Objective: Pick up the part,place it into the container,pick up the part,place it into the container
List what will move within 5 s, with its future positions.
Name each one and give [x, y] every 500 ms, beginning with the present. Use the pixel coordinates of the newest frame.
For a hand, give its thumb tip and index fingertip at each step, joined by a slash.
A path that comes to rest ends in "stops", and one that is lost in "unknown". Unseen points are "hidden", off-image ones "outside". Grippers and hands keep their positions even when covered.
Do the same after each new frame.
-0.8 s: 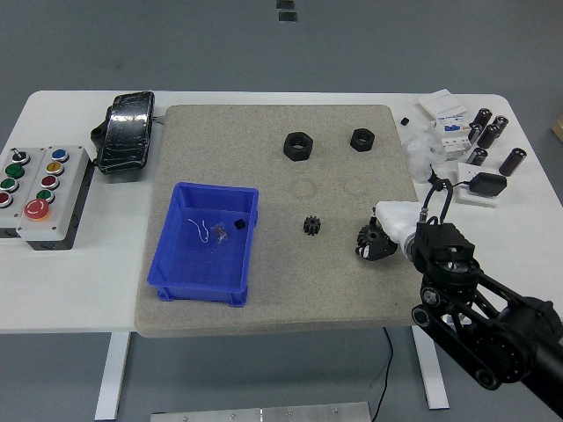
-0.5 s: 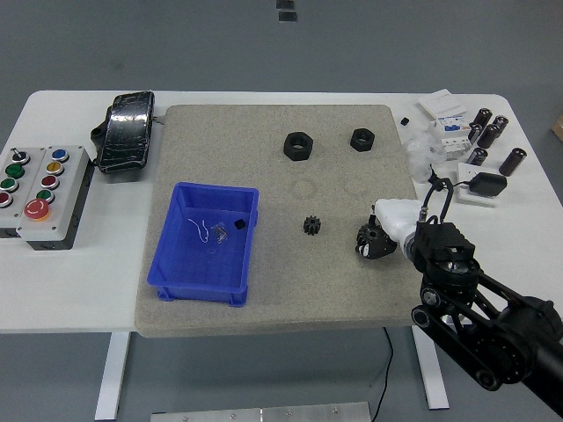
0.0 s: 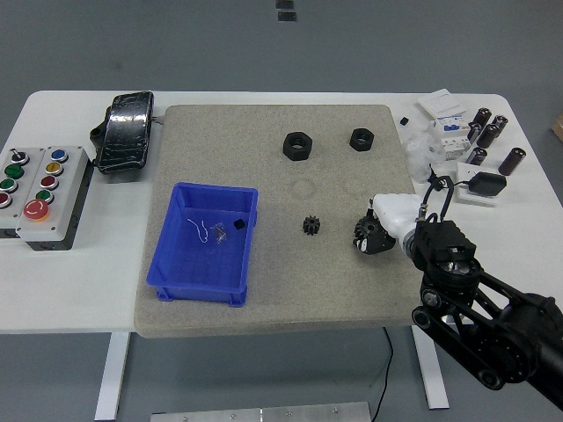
large black gear: [368, 232] [271, 226] [210, 249] [194, 271] stops
small black gear: [311, 225] hidden [311, 225] hidden [311, 225] [311, 225] [310, 227] [308, 224] [295, 207] [200, 227] [184, 222]
white and black robot hand: [355, 241]/[368, 216] [260, 239]/[265, 209] [214, 248]/[205, 208] [261, 234]/[257, 190] [295, 245]/[299, 204] [301, 241]/[308, 213] [308, 236]/[309, 218] [307, 232]/[307, 216] [295, 215]/[293, 199] [201, 236]/[196, 216] [186, 234]/[179, 212]

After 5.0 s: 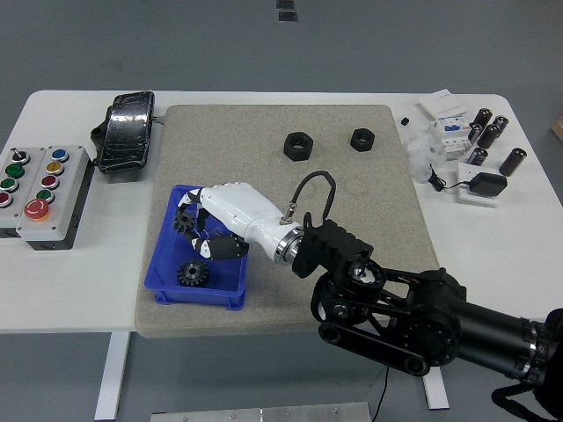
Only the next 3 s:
small black gear: [184, 222] [184, 237] [185, 248] stops
white and black robot hand: [186, 234]/[179, 212] [210, 223]/[209, 183] [245, 198]/[253, 147] [362, 170]/[357, 127] [420, 179]/[403, 140] [435, 178]/[419, 140] [459, 167]/[447, 128]

